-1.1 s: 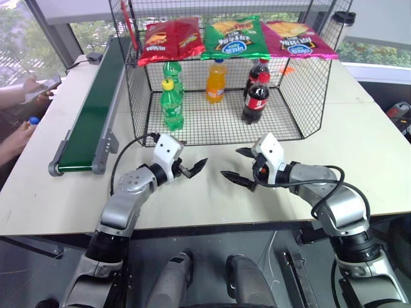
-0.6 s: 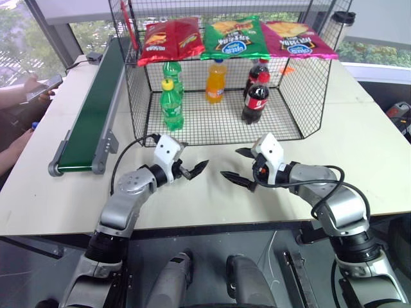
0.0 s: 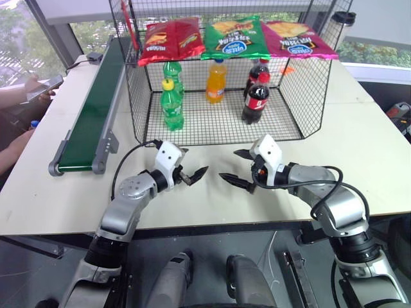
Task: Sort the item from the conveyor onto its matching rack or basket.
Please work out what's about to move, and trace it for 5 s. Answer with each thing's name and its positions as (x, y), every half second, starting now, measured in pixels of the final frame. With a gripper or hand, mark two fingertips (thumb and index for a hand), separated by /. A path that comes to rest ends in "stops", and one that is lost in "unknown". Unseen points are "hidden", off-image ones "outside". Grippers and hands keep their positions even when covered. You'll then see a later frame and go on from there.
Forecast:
orange soda bottle with blue cap: (34, 135) (33, 132) (68, 78) (105, 44) (97, 59) (87, 77) (76, 98) (64, 121) (107, 136) (184, 149) (204, 156)
left gripper: (189, 149)/(209, 166) (190, 150)/(209, 167) (191, 150)/(210, 168) (192, 150)/(211, 168) (182, 146)/(202, 164) (119, 137)/(145, 150) (58, 135)/(90, 137) (62, 133)/(92, 136) (115, 139)/(137, 149) (190, 153)/(204, 170) (208, 162)/(221, 178)
right gripper: (233, 152)/(218, 174) (233, 154)/(219, 176) (232, 154)/(218, 176) (232, 154)/(218, 177) (229, 154)/(216, 177) (218, 148)/(208, 176) (209, 145)/(200, 175) (210, 143)/(201, 174) (210, 142)/(201, 173) (209, 141)/(200, 171) (213, 136)/(200, 167)
human hand on the left: (30, 130)/(36, 130) (30, 125)/(38, 125) (57, 67)/(71, 62) (92, 27)/(106, 17) outside outside outside outside outside outside outside
human hand on the right: (38, 76)/(55, 93) (37, 76)/(55, 93) outside outside (47, 87)/(53, 94) (46, 88)/(52, 95) (42, 83)/(51, 93) (40, 81)/(51, 94) (46, 86)/(52, 95) stops

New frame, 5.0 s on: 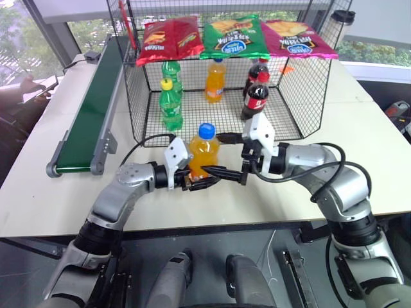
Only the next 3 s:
orange soda bottle with blue cap: (204, 156) (206, 155) (210, 138) (214, 117) (214, 110) stops
left gripper: (208, 162)/(221, 178) (211, 160)/(223, 178) (186, 153)/(203, 170) (156, 145)/(177, 160) (157, 144)/(181, 156) (161, 145)/(187, 156) (164, 146)/(191, 157)
right gripper: (213, 136)/(200, 167) (209, 135)/(195, 159) (212, 121)/(198, 139) (216, 103)/(203, 116) (219, 93)/(204, 105) (222, 91)/(205, 102) (232, 86)/(212, 103)
human hand on the left: outside outside outside outside outside (5, 87)/(13, 83) (10, 123)/(17, 112)

